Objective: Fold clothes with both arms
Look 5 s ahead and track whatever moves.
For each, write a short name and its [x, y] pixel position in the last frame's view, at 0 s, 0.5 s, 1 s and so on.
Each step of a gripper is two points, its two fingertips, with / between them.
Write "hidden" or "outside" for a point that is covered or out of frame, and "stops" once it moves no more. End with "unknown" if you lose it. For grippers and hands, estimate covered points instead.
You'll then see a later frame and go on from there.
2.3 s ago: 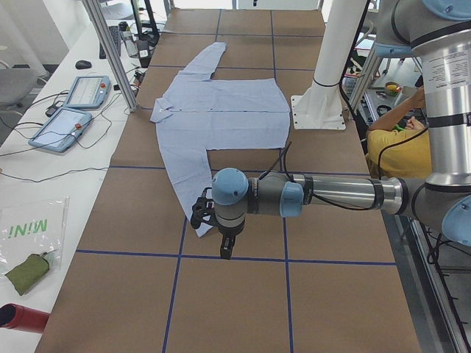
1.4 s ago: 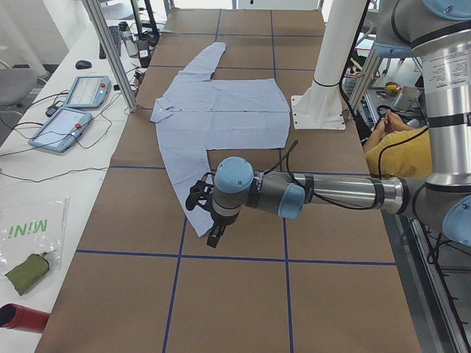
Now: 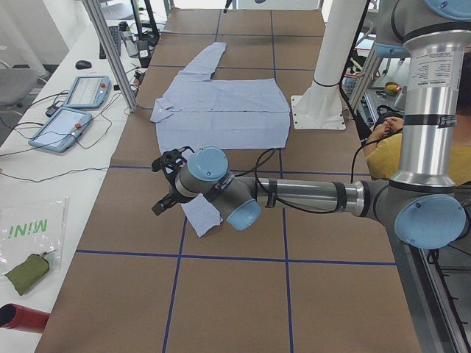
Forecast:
robot's right gripper: [225, 12]/[226, 7] [221, 27]/[224, 22] [222, 37]/[225, 33] [221, 42]/[223, 38] [222, 45]/[224, 41] [222, 46]/[224, 43] [221, 46]/[222, 46] [214, 42]/[214, 41] [196, 50]/[196, 50] [190, 70]/[190, 70] [194, 90]/[194, 90]

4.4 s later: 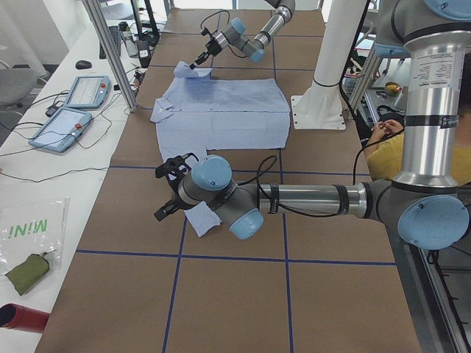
robot's left gripper: [161, 215]/[184, 200] [161, 215]/[184, 200] [162, 216]/[184, 200] [162, 217]/[184, 202] [162, 219]/[184, 203] [163, 220]/[185, 205] [164, 221]/[186, 206] [165, 215]/[186, 200] [177, 217]/[194, 199] [183, 224]/[194, 204] [196, 227]/[202, 209]
robot's right gripper: [190, 65]/[190, 65] [193, 87]/[193, 87] [197, 102]/[197, 101] [196, 107]/[196, 107] [200, 114]/[200, 113] [201, 116]/[201, 112] [200, 115]/[202, 101] [187, 97]/[191, 84] [185, 67]/[188, 57] [197, 32]/[198, 24] [204, 20]/[203, 13]

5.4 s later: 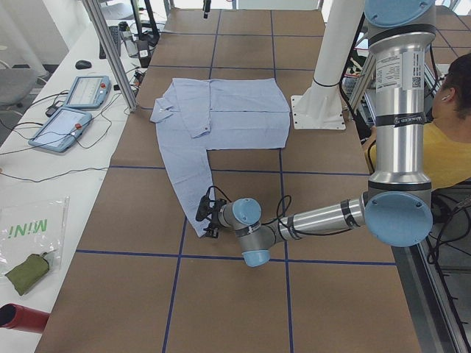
light blue shirt: [213, 126] [213, 126] [213, 126] [214, 126] [216, 123] [217, 119] [219, 117] stops
robot's left gripper: [206, 229]/[211, 212] [211, 230]/[216, 215] [213, 228]/[216, 217] [214, 219]/[214, 219] [204, 185]/[204, 185] [187, 135]/[187, 135] [198, 91]/[198, 91] [206, 75]/[207, 75] [217, 81]/[217, 81] [224, 85]/[228, 77] [225, 91]/[232, 77]
robot's right gripper: [205, 19]/[204, 12] [205, 18]/[204, 11] [206, 18]/[205, 11] [206, 18]/[205, 11] [206, 18]/[205, 11] [206, 19]/[205, 12] [206, 19]/[205, 12] [206, 19]/[205, 12] [206, 19]/[206, 12] [207, 19]/[206, 12] [209, 27]/[209, 20]

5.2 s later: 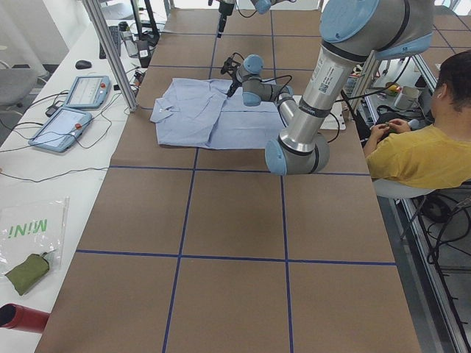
robot's left gripper: [228, 93]/[236, 80] [238, 108]/[246, 94] [254, 134]/[259, 119] [264, 143]/[267, 128] [273, 148]/[274, 134] [278, 151]/[278, 139] [278, 147]/[279, 141] [279, 144]/[279, 144] [279, 144]/[279, 143] stops
robot's right gripper: [216, 36]/[217, 30] [241, 51]/[242, 44] [255, 58]/[256, 51] [256, 59]/[257, 51] [256, 59]/[257, 52] [257, 60]/[258, 52] [257, 60]/[258, 52] [257, 60]/[258, 53] [259, 62]/[260, 55] [263, 66]/[265, 60] [269, 73]/[270, 69]

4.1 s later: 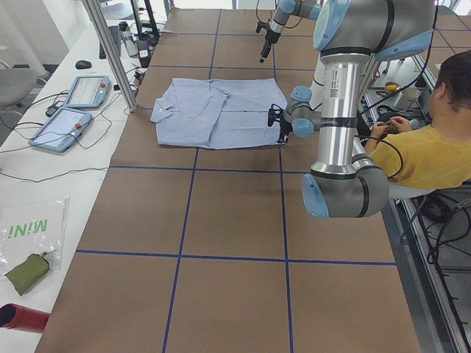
light blue shirt: [221, 113] [221, 113] [221, 113] [221, 113] [221, 113] [221, 111] [221, 108] [224, 107] [228, 107] [225, 107] [219, 108]
robot's left gripper: [279, 143]/[279, 143] [279, 141]/[279, 141] [277, 141]/[277, 141] [276, 141]/[276, 141] [276, 141]/[277, 141] [277, 141]/[277, 140] [279, 126]/[279, 126] [292, 96]/[292, 95] [272, 100]/[272, 99] [237, 95]/[237, 95] [211, 105]/[211, 105]
robot's right gripper: [260, 62]/[261, 56] [265, 68]/[267, 63] [269, 74]/[270, 71] [270, 81]/[270, 77] [271, 82]/[271, 79] [272, 79]/[272, 79] [274, 71]/[274, 71] [281, 45]/[281, 45] [271, 42]/[271, 42] [244, 40]/[244, 40] [218, 43]/[218, 43]

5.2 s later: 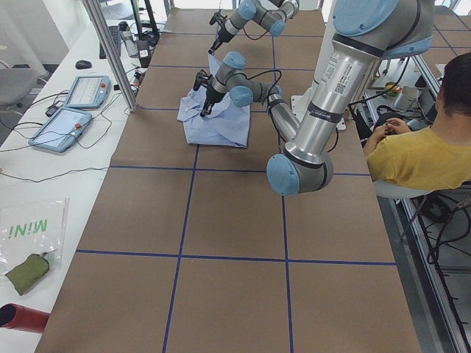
robot's left gripper: [203, 115]/[203, 114] [193, 127]/[193, 127] [189, 134]/[189, 134] [188, 134]/[188, 134] [187, 135]/[188, 134] [186, 136]/[187, 136] [185, 136]/[194, 127] [206, 138]/[215, 125] [226, 144]/[233, 131] [234, 146]/[239, 136] [236, 149]/[240, 140]
robot's right gripper: [210, 51]/[210, 51] [201, 62]/[201, 62] [196, 63]/[196, 63] [193, 67]/[193, 66] [193, 68]/[194, 66] [192, 65]/[193, 65] [191, 61]/[194, 55] [195, 56]/[198, 48] stops

